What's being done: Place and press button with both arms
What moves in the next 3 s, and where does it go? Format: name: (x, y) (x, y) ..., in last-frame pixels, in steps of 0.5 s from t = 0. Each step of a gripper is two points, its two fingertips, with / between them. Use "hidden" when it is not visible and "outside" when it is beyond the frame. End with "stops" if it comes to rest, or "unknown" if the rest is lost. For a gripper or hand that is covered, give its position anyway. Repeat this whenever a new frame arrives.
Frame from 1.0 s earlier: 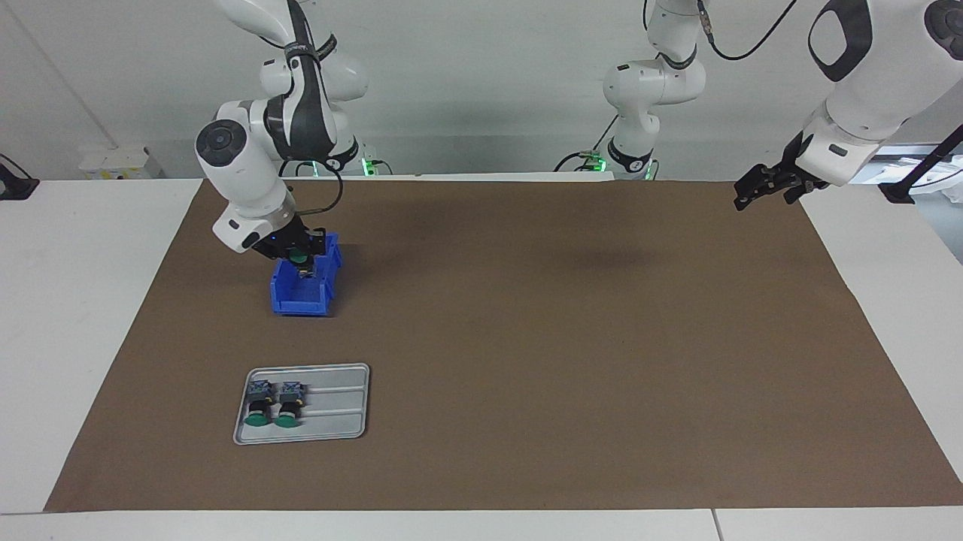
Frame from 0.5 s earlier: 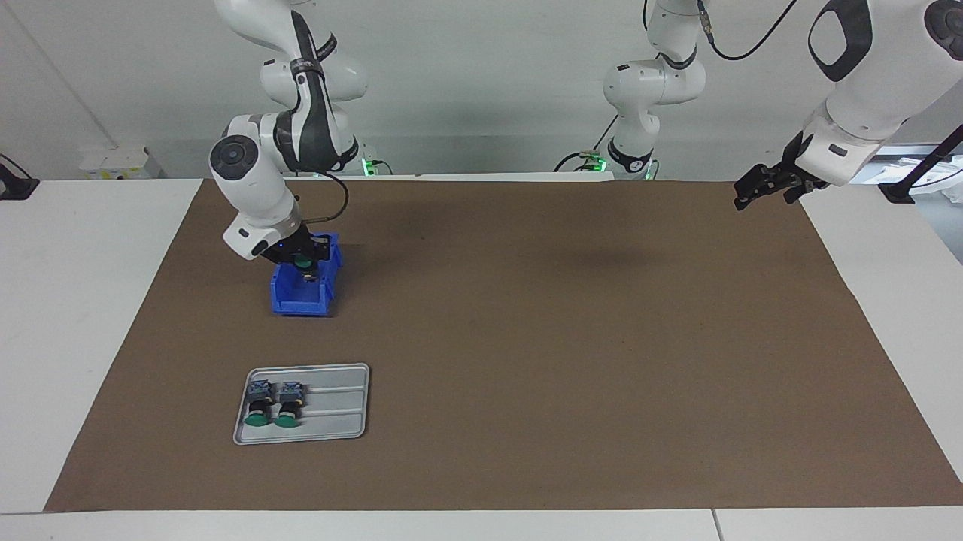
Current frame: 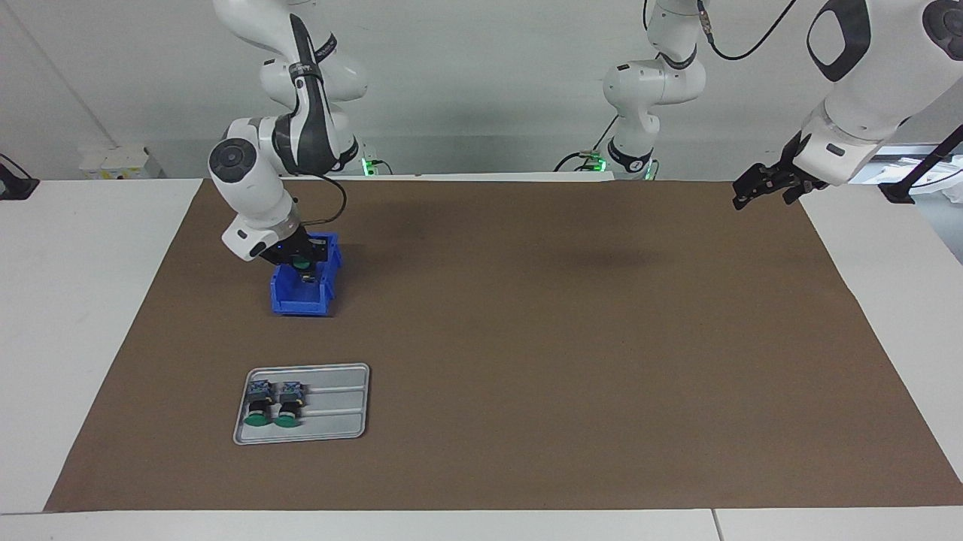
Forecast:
robot's right gripper: (299, 269)/(314, 268) (298, 268)/(313, 267) (297, 268)/(314, 267) (295, 268)/(315, 266) (289, 264)/(311, 262) (253, 245)/(297, 243) (198, 190)/(253, 190)

